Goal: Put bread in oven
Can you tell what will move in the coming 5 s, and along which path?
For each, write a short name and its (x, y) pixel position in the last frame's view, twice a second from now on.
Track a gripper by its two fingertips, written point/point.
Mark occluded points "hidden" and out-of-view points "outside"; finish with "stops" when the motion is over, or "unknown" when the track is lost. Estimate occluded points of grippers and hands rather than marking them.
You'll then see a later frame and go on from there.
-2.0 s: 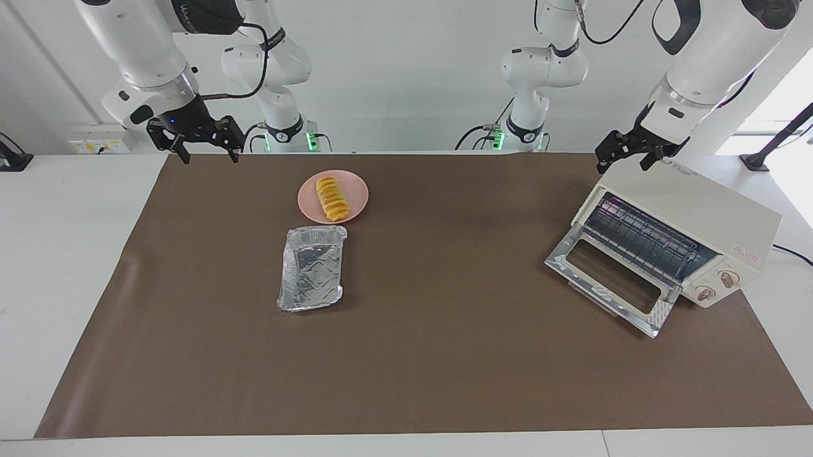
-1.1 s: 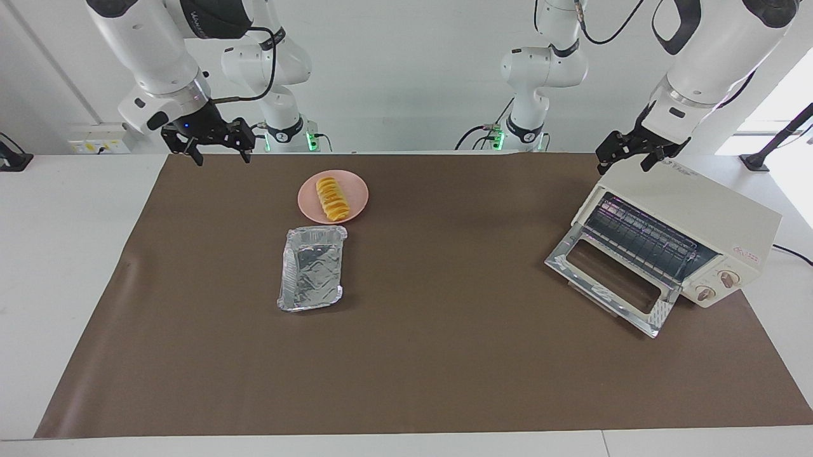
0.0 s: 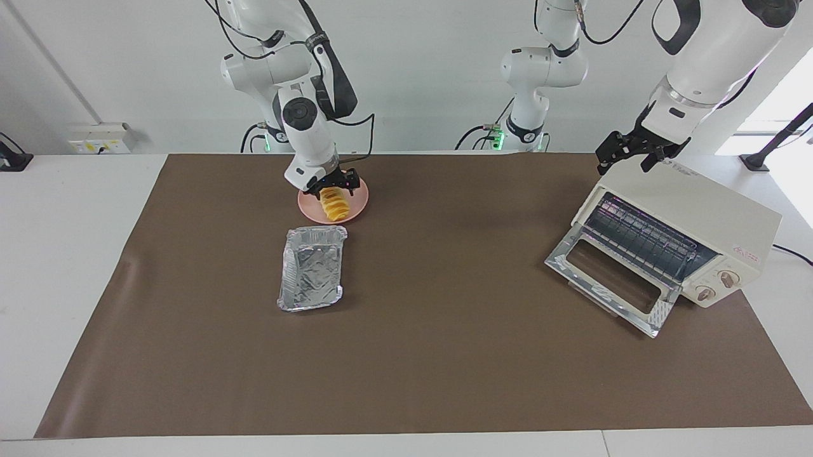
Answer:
yellow ridged bread: (333, 198) (333, 199) (329, 183) (316, 227) (320, 264) (320, 270) (319, 270) stops
robot's right gripper: (320, 198)/(350, 194) (328, 197)/(340, 196) (327, 177)/(331, 176) (312, 222)/(315, 222) (319, 260)/(322, 260) (316, 264)/(322, 264) (268, 256)/(303, 253) (249, 261)/(284, 260) (259, 263)/(291, 262) (276, 269)/(290, 269) (286, 269)/(286, 269)

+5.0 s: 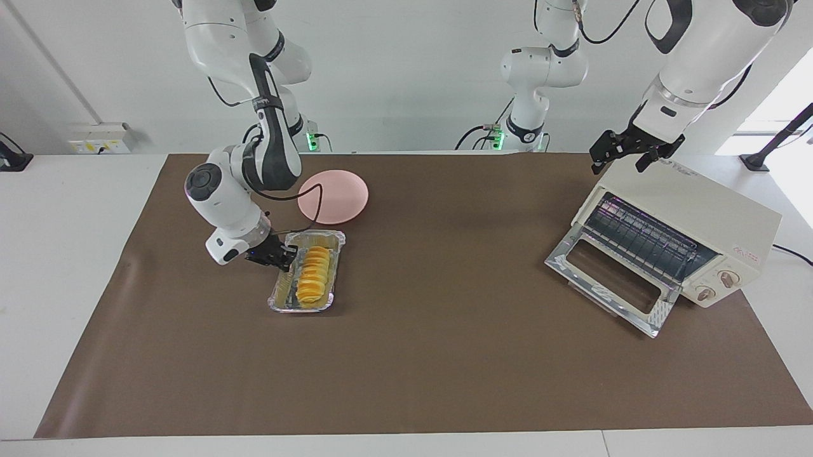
yellow ridged bread: (314, 274) (354, 270) (448, 277) (485, 286) stops
aluminium foil tray: (307, 272) (353, 266) (450, 273) (488, 282) stops
robot's left gripper: (598, 171)/(639, 168) (598, 170)/(639, 168) (599, 170)/(640, 167) (600, 171)/(640, 168) (601, 174)/(641, 171) (567, 198)/(609, 199) (483, 254)/(523, 253) (449, 271)/(487, 269) (447, 276)/(484, 273) (447, 280)/(482, 276) (450, 283)/(476, 278)
robot's right gripper: (286, 270)/(286, 270) (324, 260)/(324, 260) (419, 268)/(420, 268) (459, 277)/(460, 277) (444, 282)/(464, 282) (362, 269)/(403, 267) (235, 212)/(280, 210) (213, 178)/(258, 177) (214, 175)/(258, 174) (205, 171)/(248, 171) (197, 168)/(240, 170)

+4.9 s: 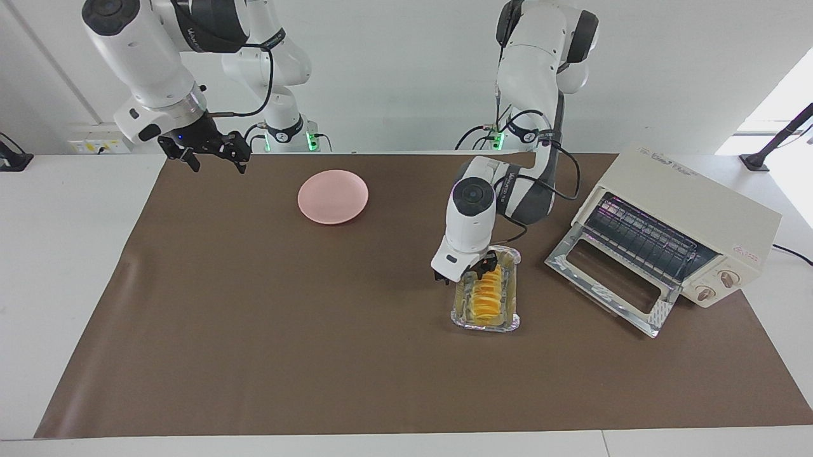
yellow ridged bread: (486, 292) (489, 286) (524, 282) (585, 279) (615, 266) (625, 249) (632, 238) (637, 234) stops
aluminium foil tray: (486, 287) (492, 281) (526, 278) (588, 275) (619, 264) (630, 248) (637, 239) stops
robot's left gripper: (448, 283)/(478, 278) (459, 282)/(467, 281) (482, 276)/(482, 276) (563, 284)/(564, 283) (603, 271)/(604, 271) (616, 259)/(617, 259) (620, 250)/(620, 249) (625, 245)/(625, 245) (619, 255)/(637, 238) (628, 257)/(662, 237) (636, 212)/(678, 204)

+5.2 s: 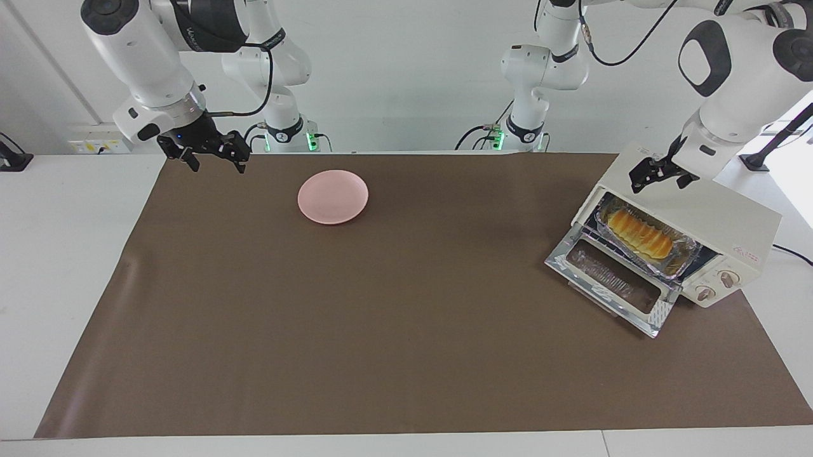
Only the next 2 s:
robot's left gripper: (638, 190)/(680, 185) (630, 165)/(673, 163) (620, 166)/(663, 165) (614, 171)/(657, 169) (608, 172)/(651, 170)

